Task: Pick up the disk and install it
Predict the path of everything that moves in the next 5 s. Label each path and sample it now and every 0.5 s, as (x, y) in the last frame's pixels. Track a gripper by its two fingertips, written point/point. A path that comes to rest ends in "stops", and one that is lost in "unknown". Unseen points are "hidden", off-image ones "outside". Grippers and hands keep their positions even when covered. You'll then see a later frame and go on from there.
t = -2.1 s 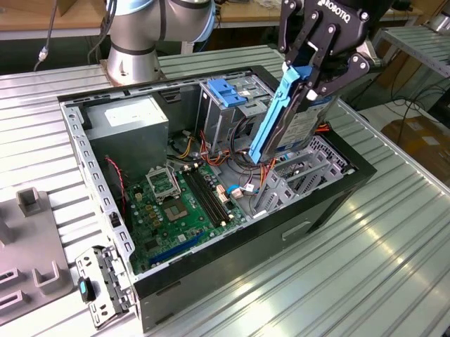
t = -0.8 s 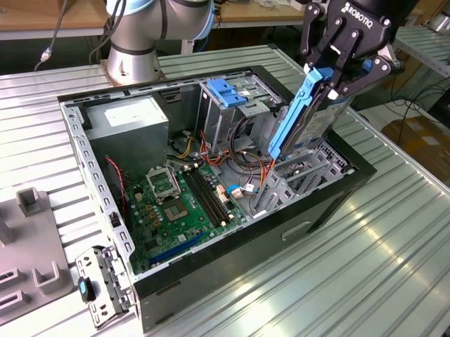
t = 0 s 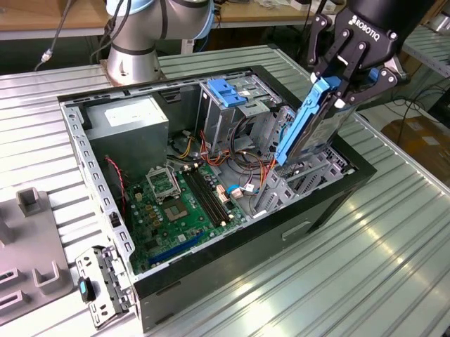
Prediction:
hard disk in blue caddy: (326, 118) (327, 121) (328, 123) (329, 125) (329, 126) (328, 128) stops
gripper: (314, 102)/(326, 115) (314, 105)/(327, 118) (315, 108)/(328, 121) (315, 108)/(328, 121) (314, 109)/(327, 122) (313, 111)/(326, 124) stops

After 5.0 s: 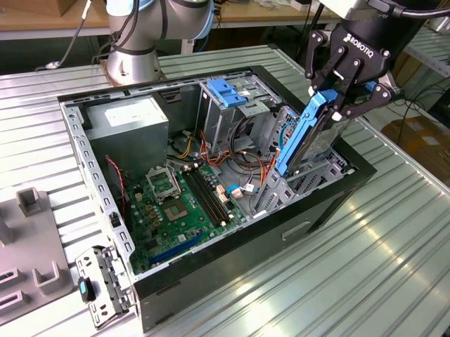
hard disk in blue caddy: (326, 129) (326, 131) (326, 133) (325, 136) (324, 136) (324, 136) (324, 136) (322, 141) (320, 146) (317, 150) (315, 155)
gripper: (312, 113)/(324, 126) (312, 115)/(324, 128) (312, 117)/(324, 130) (311, 119)/(323, 133) (311, 120)/(323, 133) (311, 120)/(323, 133) (310, 120)/(323, 133) (308, 125)/(320, 138) (305, 130)/(317, 143) (303, 135)/(315, 148) (301, 140)/(312, 153)

